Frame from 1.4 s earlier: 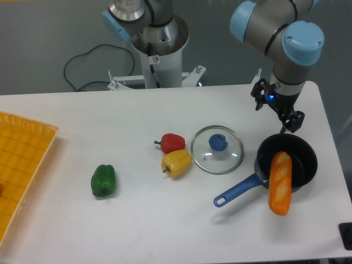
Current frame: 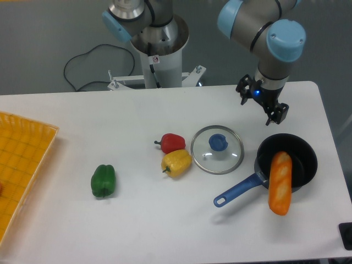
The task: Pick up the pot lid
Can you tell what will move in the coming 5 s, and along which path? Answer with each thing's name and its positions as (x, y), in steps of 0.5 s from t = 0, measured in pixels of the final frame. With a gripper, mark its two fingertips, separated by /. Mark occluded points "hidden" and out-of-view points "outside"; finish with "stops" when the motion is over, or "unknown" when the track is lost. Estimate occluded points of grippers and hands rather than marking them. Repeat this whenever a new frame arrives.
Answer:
gripper: (266, 122)/(244, 103) (262, 124)/(237, 107) (252, 127)/(228, 111) (240, 142)/(215, 128) (237, 150)/(213, 135) (232, 149)/(208, 135) (229, 149)/(206, 135) (230, 149)/(207, 135) (231, 151)/(207, 137) (229, 151)/(208, 138) (226, 150)/(210, 141)

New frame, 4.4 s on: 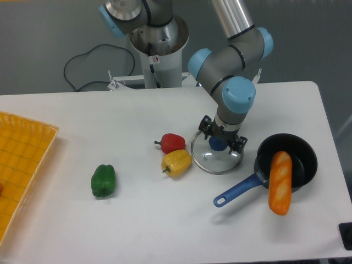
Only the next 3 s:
glass pot lid with blue knob: (217, 150) (218, 150) (219, 147) (219, 145) (220, 140) (224, 135) (227, 133)
gripper: (230, 151)/(207, 138) (227, 151)/(210, 140) (224, 149)/(212, 142) (224, 147)/(213, 141) (224, 139)/(213, 133) (230, 133)/(218, 126) (236, 132)/(223, 125)

